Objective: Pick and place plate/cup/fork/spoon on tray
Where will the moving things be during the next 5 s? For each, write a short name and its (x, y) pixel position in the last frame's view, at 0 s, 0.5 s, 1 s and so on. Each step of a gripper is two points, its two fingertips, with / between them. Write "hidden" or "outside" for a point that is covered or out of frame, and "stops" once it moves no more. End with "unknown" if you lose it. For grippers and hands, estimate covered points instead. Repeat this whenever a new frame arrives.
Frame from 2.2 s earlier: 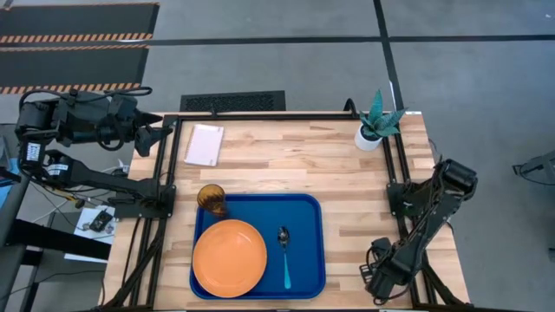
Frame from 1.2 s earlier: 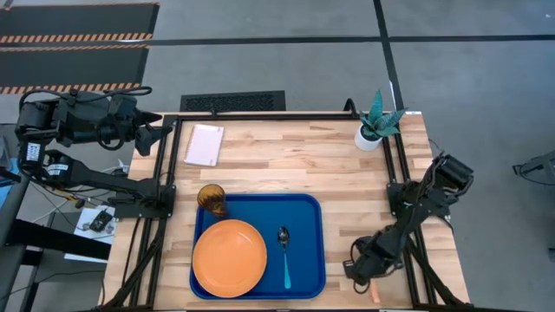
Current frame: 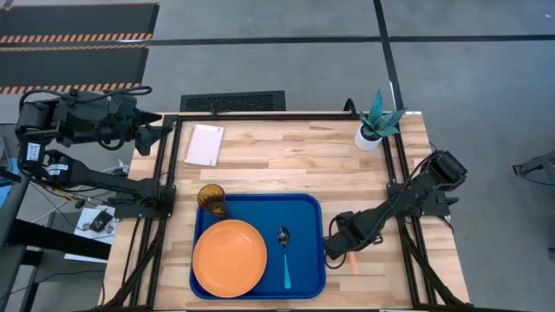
fork with orange handle: (350, 243) (330, 233) (314, 232) (305, 240) (301, 247) (300, 249) (299, 249) (298, 250) (298, 252) stops
robot's right gripper: (348, 247)/(351, 247) (327, 240)/(330, 240) (309, 236)/(311, 236) (299, 243)/(302, 243) (298, 250)/(300, 249) (297, 251)/(299, 251) (298, 253)/(300, 252) (298, 255)/(300, 254) (296, 258)/(299, 258) stops

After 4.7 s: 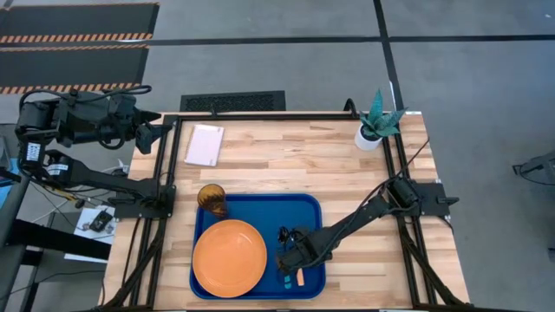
robot's left gripper: (163, 117)/(173, 126) (163, 116)/(173, 126) (165, 123)/(174, 130) (173, 106)/(179, 118) (145, 104)/(145, 121) (147, 131)/(143, 144) (176, 149)/(173, 164) (196, 154)/(195, 166) (211, 164)/(208, 176) (214, 166)/(212, 177) (214, 163)/(214, 171)
robot's right gripper: (295, 259)/(301, 258) (296, 256)/(302, 256) (286, 208)/(292, 205) (328, 139)/(332, 134) (357, 134)/(360, 130) (373, 134)/(374, 131) (361, 155)/(362, 151) (355, 164)/(355, 160) stops

